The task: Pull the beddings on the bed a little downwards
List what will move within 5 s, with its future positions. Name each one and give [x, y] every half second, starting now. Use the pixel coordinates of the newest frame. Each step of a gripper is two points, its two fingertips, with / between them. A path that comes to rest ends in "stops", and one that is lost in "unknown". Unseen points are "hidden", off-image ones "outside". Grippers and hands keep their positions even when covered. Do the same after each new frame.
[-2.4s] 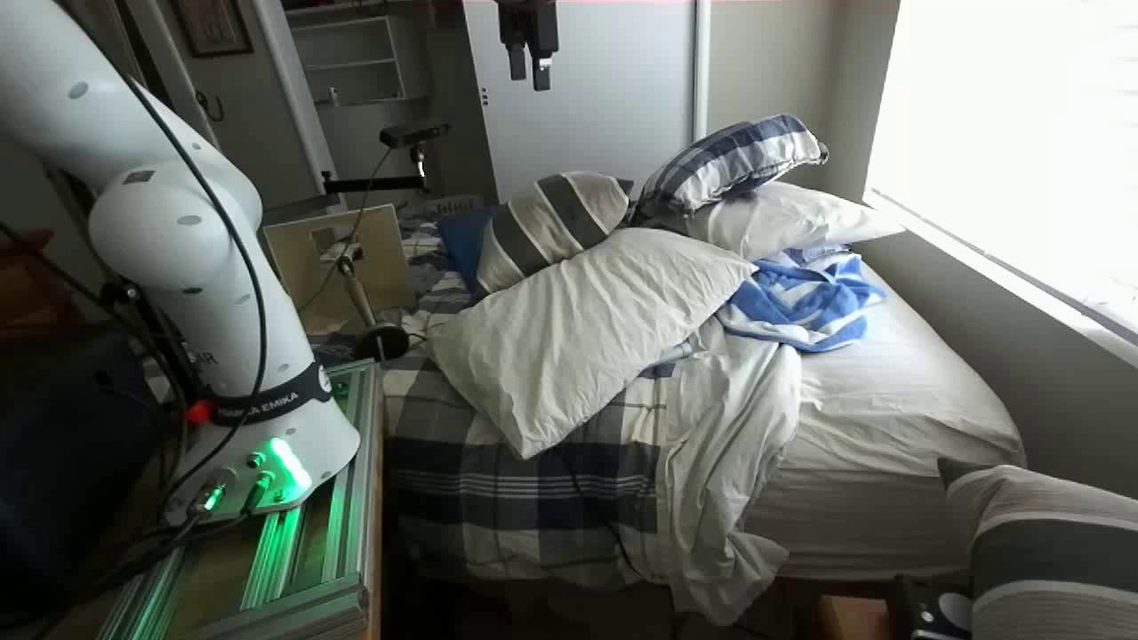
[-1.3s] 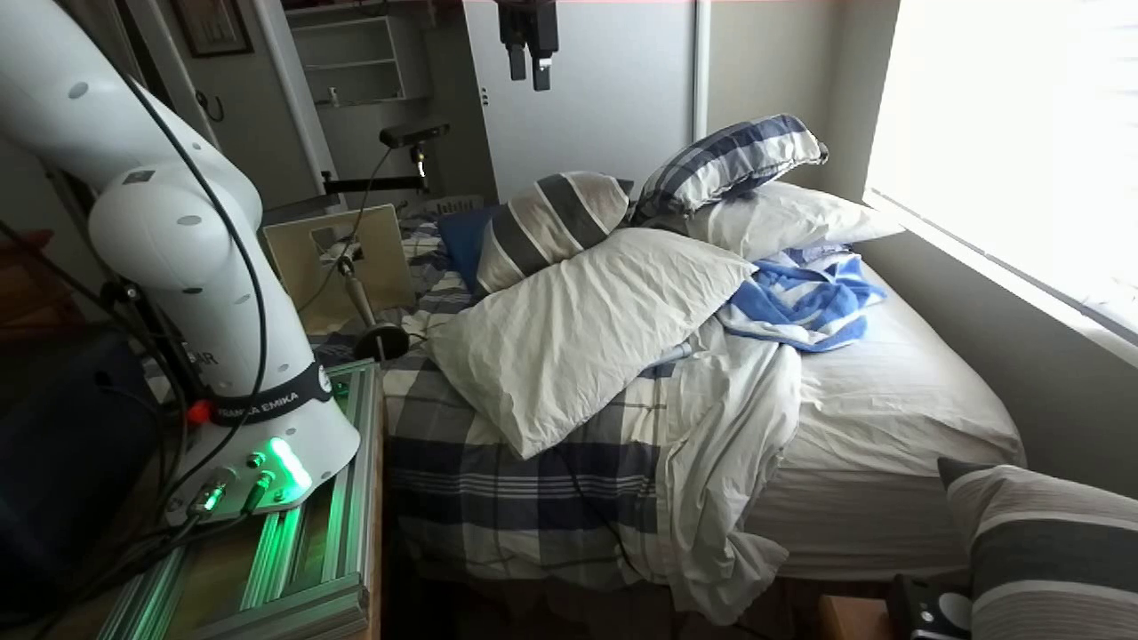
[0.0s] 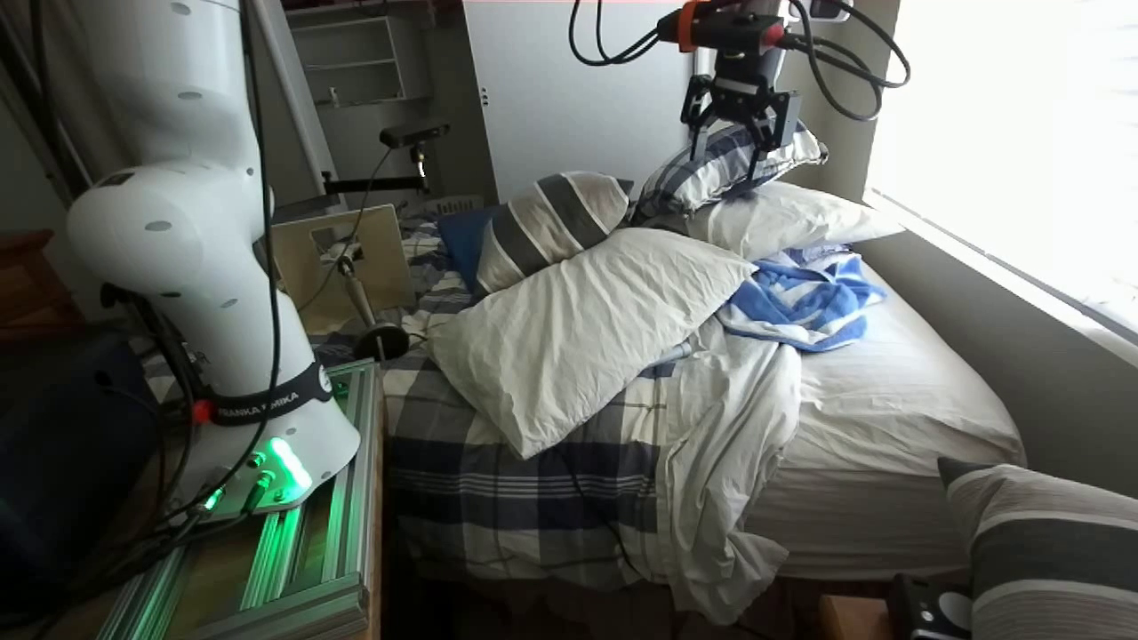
gripper: [752, 178]/[700, 162] [760, 186]/[707, 168] [760, 186]/[707, 168] [776, 233]/[722, 211] [790, 315]/[740, 287] [803, 358]/[756, 328] [807, 354]/[759, 324] [799, 368]/[753, 338] [808, 398]/[763, 370] [797, 406]/[753, 379] [745, 403]/[714, 377]

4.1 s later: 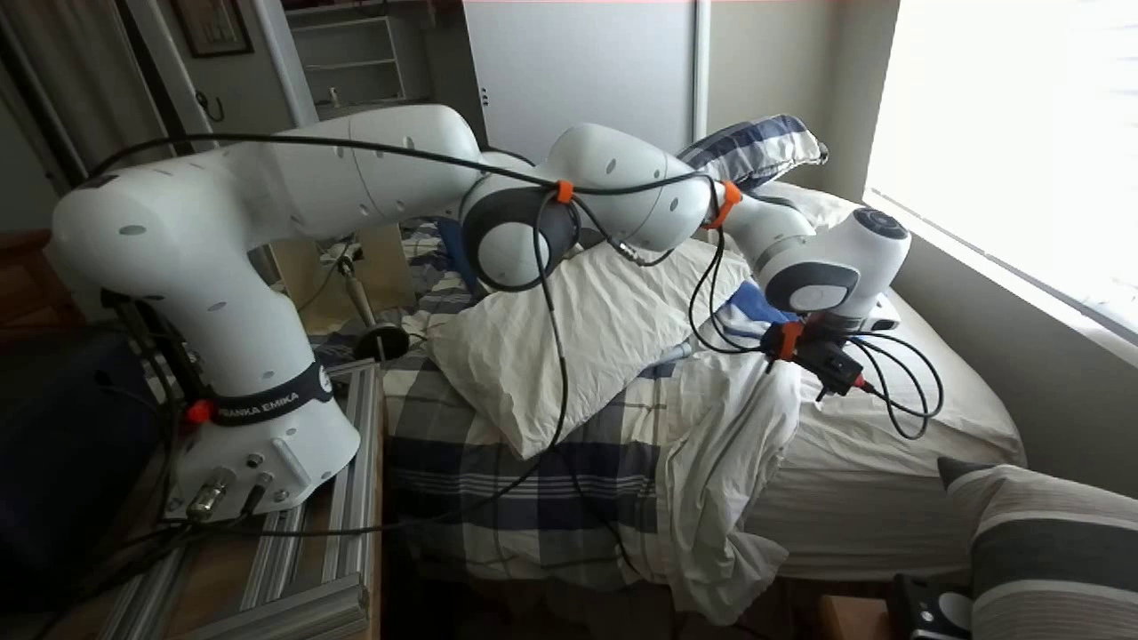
white top sheet: [722, 452] [716, 458] [710, 464] [706, 469] stops
gripper: [816, 399]/[770, 373] [779, 410]/[738, 381] [734, 399]/[709, 376] [709, 393]/[704, 388] [706, 402]/[704, 399] [701, 400]/[700, 398] [704, 398]/[702, 395] [694, 399]/[691, 397] stops

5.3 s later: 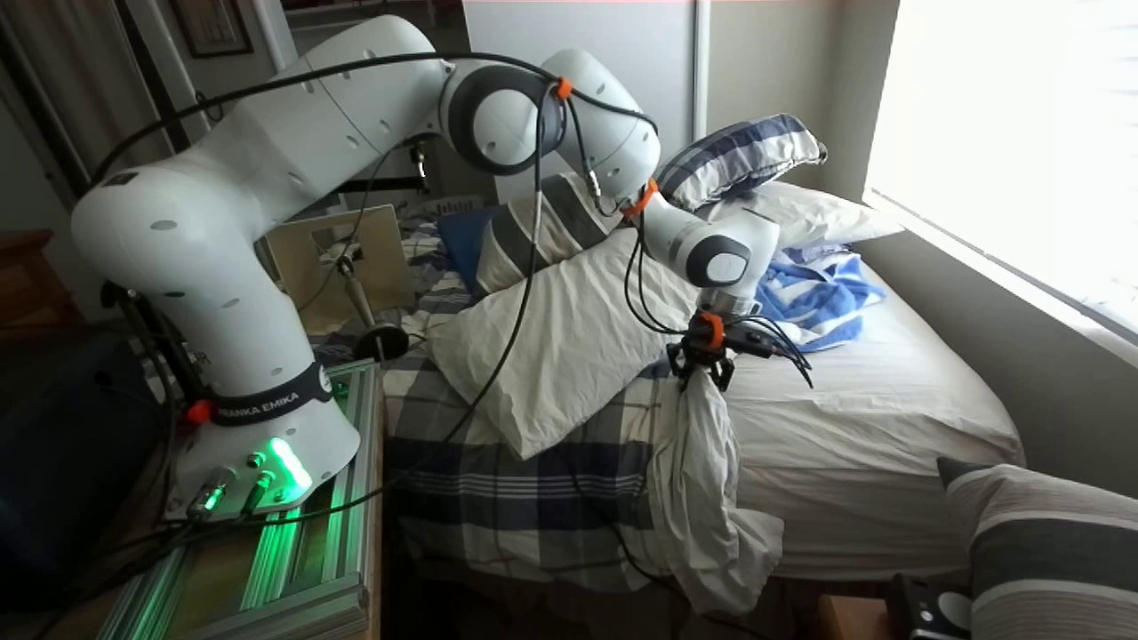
gripper: [686, 396]/[683, 396] [672, 390]/[669, 390] [664, 389]/[661, 389] [661, 388]/[659, 388] [666, 388]/[663, 388] [659, 386]/[656, 386] [654, 380]/[651, 381] [654, 377]/[643, 379] [665, 356]/[629, 354] [645, 326]/[601, 314] [625, 307]/[586, 290]

